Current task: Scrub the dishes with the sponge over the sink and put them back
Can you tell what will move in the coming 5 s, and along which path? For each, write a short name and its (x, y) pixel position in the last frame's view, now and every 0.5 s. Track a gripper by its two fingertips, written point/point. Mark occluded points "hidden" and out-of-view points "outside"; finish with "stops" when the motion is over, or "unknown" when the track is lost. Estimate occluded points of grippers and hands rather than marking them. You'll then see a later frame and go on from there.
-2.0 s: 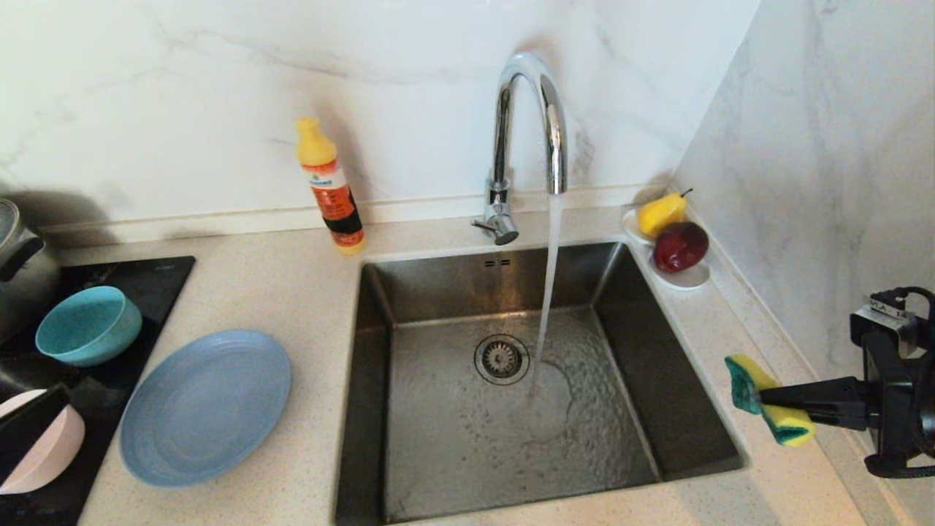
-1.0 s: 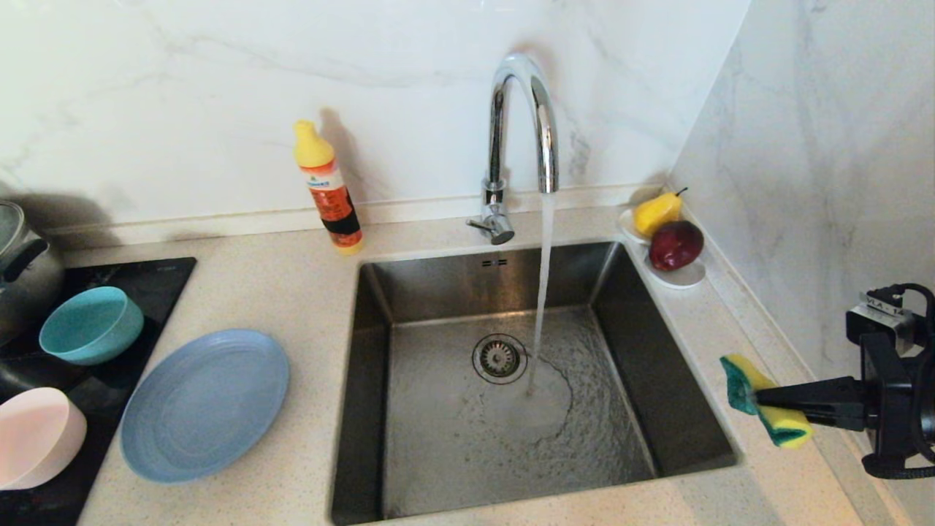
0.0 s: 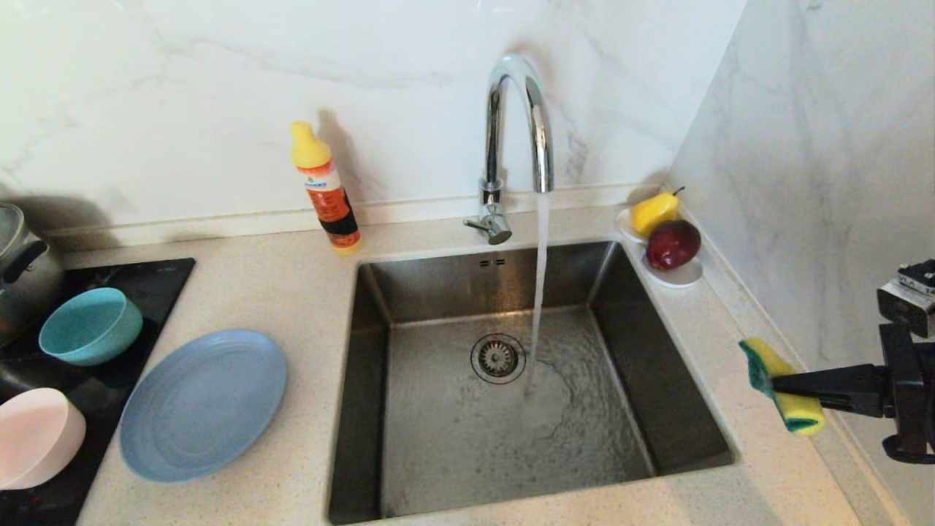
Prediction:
yellow and green sponge: (782, 386) (787, 411) (790, 431) (790, 443) (774, 451) (759, 449) (755, 437) stops
robot's right gripper: (795, 380)/(795, 382) (797, 400)/(798, 400) (788, 438)/(789, 438) (795, 448)/(796, 448) (780, 456)/(781, 455) (763, 455)/(765, 455) (760, 442)/(761, 442) (759, 441)/(760, 441) (752, 447)/(771, 446) (733, 448)/(790, 446) (735, 434)/(799, 431)

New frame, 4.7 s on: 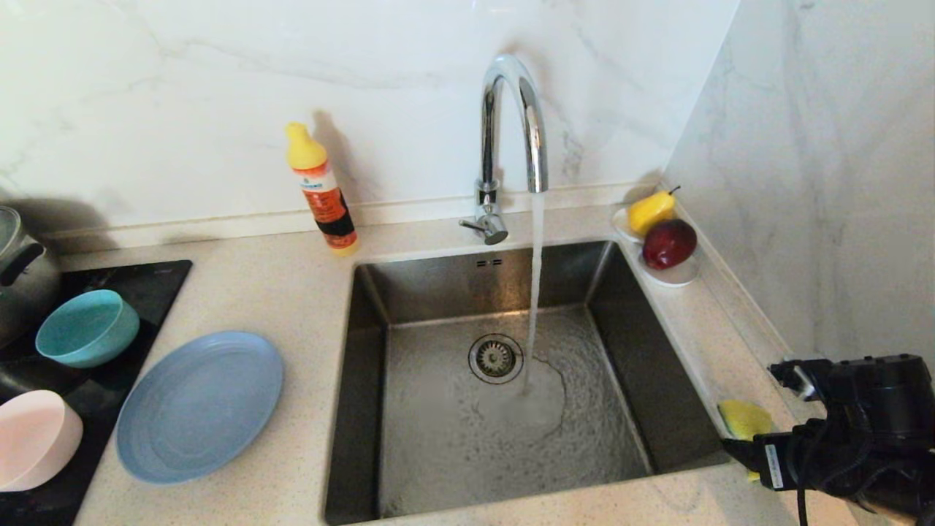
robot's left gripper: outside outside outside outside outside outside outside outside outside (222, 334)/(222, 334) (405, 291)/(405, 291)
robot's right gripper: (730, 444)/(793, 441) (749, 432)/(796, 429) (831, 458)/(833, 458) outside outside stops

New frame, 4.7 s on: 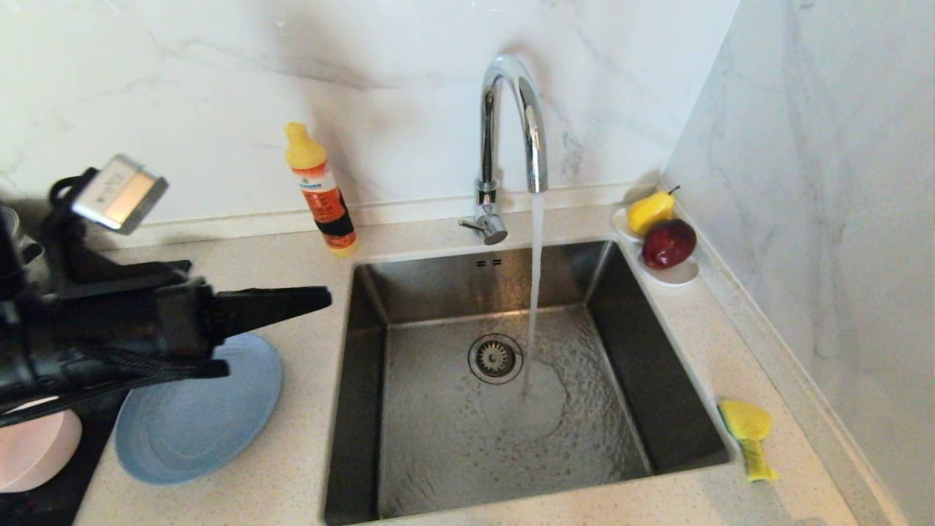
robot's left gripper: (327, 294)/(327, 295) (442, 304)/(443, 305) (468, 281)/(469, 281) (478, 260)/(478, 260) (476, 236)/(477, 236) (473, 232)/(473, 231) (472, 211)/(473, 210) (469, 216)/(470, 216) (461, 217)/(461, 217) (431, 199)/(432, 199) (275, 207)/(276, 207)

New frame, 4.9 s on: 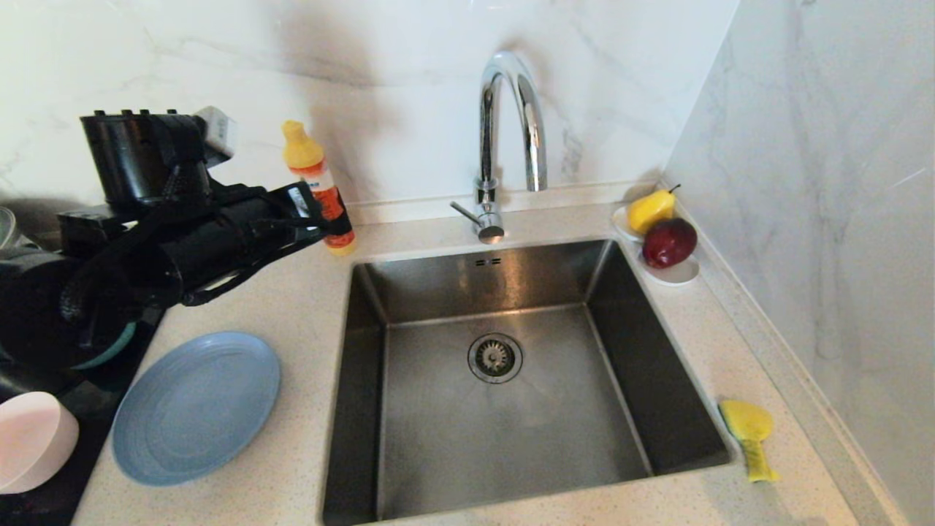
pink bowl: (26, 440) (26, 440) (26, 440) (26, 440) (26, 440) (26, 440) (26, 440) (12, 468) (4, 479) (5, 472) (41, 443)
robot's left gripper: (307, 205)/(308, 205) (114, 232)/(116, 232) (43, 296)/(45, 295) outside/(26, 371) outside/(64, 407) outside/(73, 418) (0, 485)/(87, 425) (25, 475)/(68, 445) (40, 459)/(41, 458) (20, 440)/(21, 440) (81, 397)/(82, 396)

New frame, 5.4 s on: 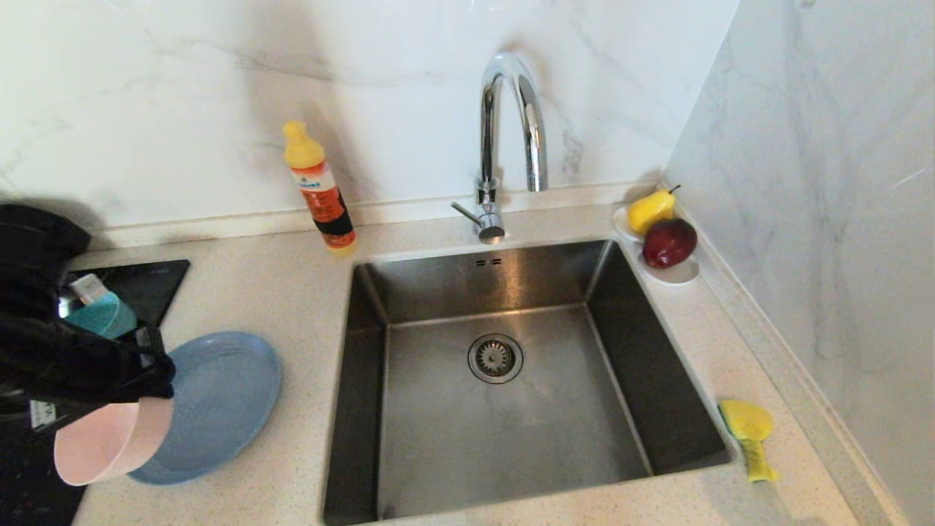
pink bowl: (114, 434) (141, 429) (164, 425) stops
robot's left gripper: (163, 395)/(165, 395) (206, 404)/(207, 403) (186, 407)/(228, 384) (144, 359)/(200, 326) (94, 298)/(95, 297) (88, 298)/(122, 281) (83, 310)/(141, 280) (88, 322)/(152, 288) (102, 338)/(166, 304) (124, 330)/(146, 318) (125, 312)/(128, 311)

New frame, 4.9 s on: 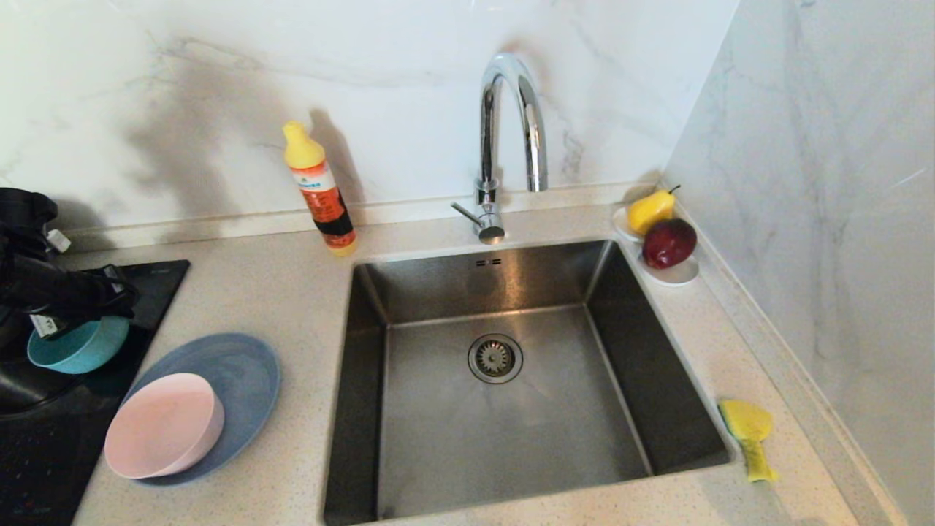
teal bowl: (79, 335) (75, 334) (108, 359) (123, 379) (138, 399) (150, 415) stops
robot's left gripper: (128, 316)/(130, 315) (115, 298)/(117, 297) (168, 329)/(171, 327) (183, 367)/(186, 366) (190, 378)/(193, 377) (169, 377)/(217, 355) (170, 271)/(181, 266) (209, 195)/(210, 195) outside outside outside

